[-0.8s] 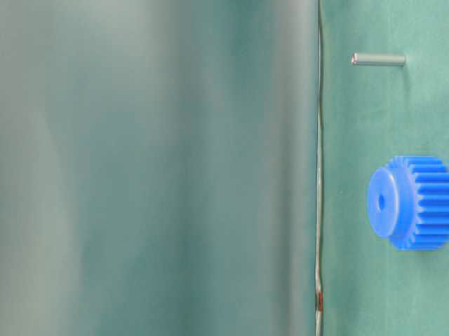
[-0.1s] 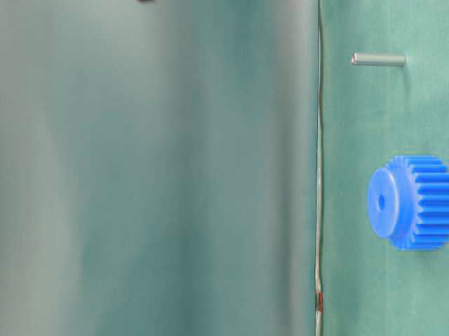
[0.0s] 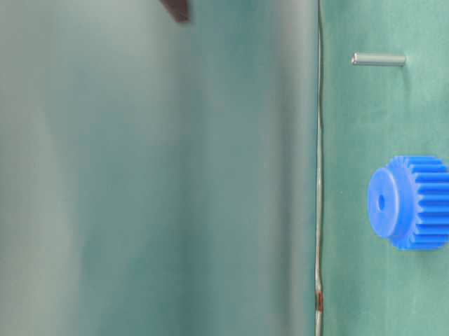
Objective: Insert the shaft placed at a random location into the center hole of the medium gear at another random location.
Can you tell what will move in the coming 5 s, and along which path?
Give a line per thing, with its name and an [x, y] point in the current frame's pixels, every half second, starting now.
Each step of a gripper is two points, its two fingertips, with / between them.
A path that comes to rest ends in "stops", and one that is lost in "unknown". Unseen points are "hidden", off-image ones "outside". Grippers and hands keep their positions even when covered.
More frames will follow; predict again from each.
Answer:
silver metal shaft: [379, 60] [379, 60] [379, 59] [377, 61] [364, 68] [350, 113] [335, 157] [321, 202] [355, 201] [347, 205] [356, 211]
black robot gripper: [187, 22]/[179, 20] [292, 52]/[278, 47] [369, 74]/[353, 67] [360, 71]/[354, 69] [348, 78]/[341, 76] [331, 123]/[326, 121] [315, 168]/[310, 165] [300, 213]/[295, 209] [334, 214]/[328, 210] [326, 218]/[320, 214] [335, 227]/[330, 223]

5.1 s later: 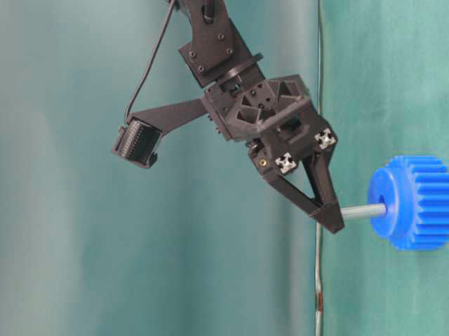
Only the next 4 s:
silver metal shaft: [359, 212] [345, 210] [353, 210] [360, 207] [371, 204] [384, 204] [397, 203] stops
black robot gripper: [338, 229]/[333, 225] [323, 225]/[318, 221] [332, 229]/[326, 225] [341, 224]/[335, 220] [351, 220]/[346, 216] [364, 219]/[358, 215] [376, 218]/[371, 214] [355, 218]/[348, 213] [326, 218]/[317, 212]

